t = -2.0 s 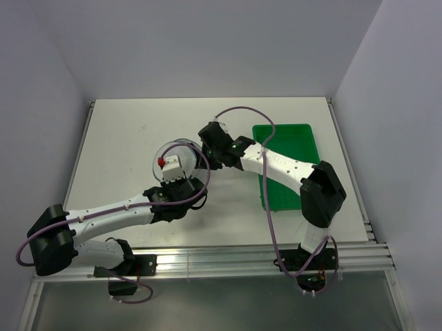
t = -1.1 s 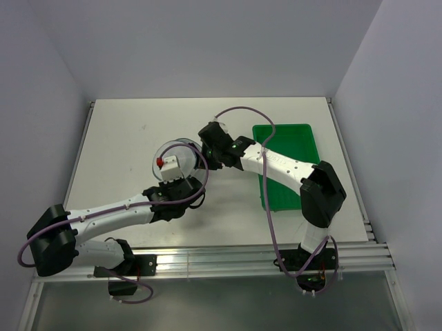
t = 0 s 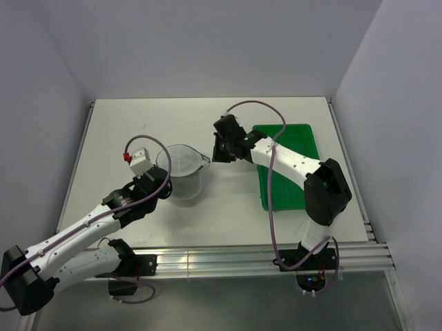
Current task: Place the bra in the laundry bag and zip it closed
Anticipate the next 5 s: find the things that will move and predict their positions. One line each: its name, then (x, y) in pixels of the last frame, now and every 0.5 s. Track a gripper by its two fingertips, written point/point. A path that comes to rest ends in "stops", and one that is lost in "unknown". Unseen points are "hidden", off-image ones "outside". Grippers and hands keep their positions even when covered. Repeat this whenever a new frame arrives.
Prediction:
white mesh laundry bag: (183, 172) (182, 175) (187, 176) (189, 176) (189, 177) (189, 177) (190, 176) (195, 172) stops
robot's left gripper: (164, 180)/(164, 180) (166, 180)/(166, 180) (180, 184)/(180, 184) (190, 188)/(190, 188) (191, 189)/(191, 189) (191, 190)/(191, 190) (184, 187)/(184, 187) (176, 182)/(176, 182) (178, 179)/(178, 179) (184, 180)/(184, 180) (191, 183)/(191, 183)
robot's right gripper: (215, 160)/(215, 160) (213, 144)/(220, 145) (215, 163)/(224, 165) (200, 185)/(207, 190) (201, 179)/(208, 187) (199, 180)/(200, 180) (209, 174)/(209, 174) (214, 168)/(214, 168) (218, 144)/(223, 145) (217, 156)/(224, 159) (200, 167)/(207, 171)

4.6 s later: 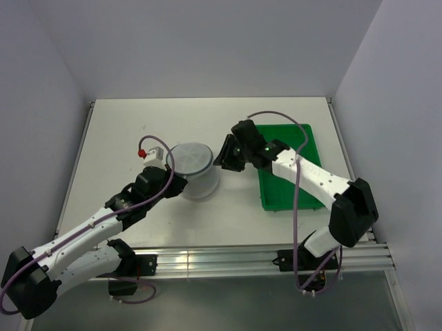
robot's left gripper: (186, 180)/(186, 180) (192, 183)/(192, 183) (193, 184)/(193, 184) (193, 184)/(193, 184) (182, 181)/(182, 181) (173, 178)/(173, 178) (182, 181)/(182, 181) (194, 187)/(194, 187) (195, 183)/(195, 183) (192, 182)/(192, 182) (177, 178)/(177, 178)
robot's right gripper: (215, 163)/(222, 166) (198, 169)/(204, 173) (192, 174)/(199, 178) (195, 174)/(195, 174) (206, 168)/(206, 168) (207, 163)/(209, 163) (210, 160)/(217, 165) (196, 171)/(203, 176) (195, 176)/(199, 178) (198, 171)/(198, 171) (208, 165)/(208, 165)

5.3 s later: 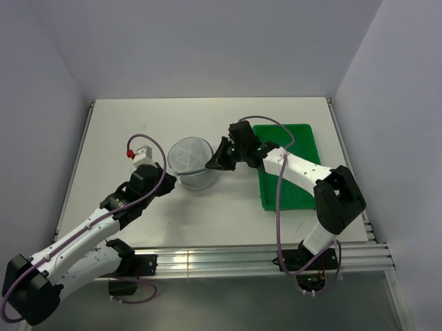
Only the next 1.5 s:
robot's left gripper: (174, 178)/(174, 178) (174, 178)/(174, 178) (161, 182)/(176, 175) (158, 174)/(176, 167)
robot's right gripper: (208, 166)/(208, 166) (208, 166)/(208, 166) (213, 165)/(215, 166) (209, 153)/(227, 161)

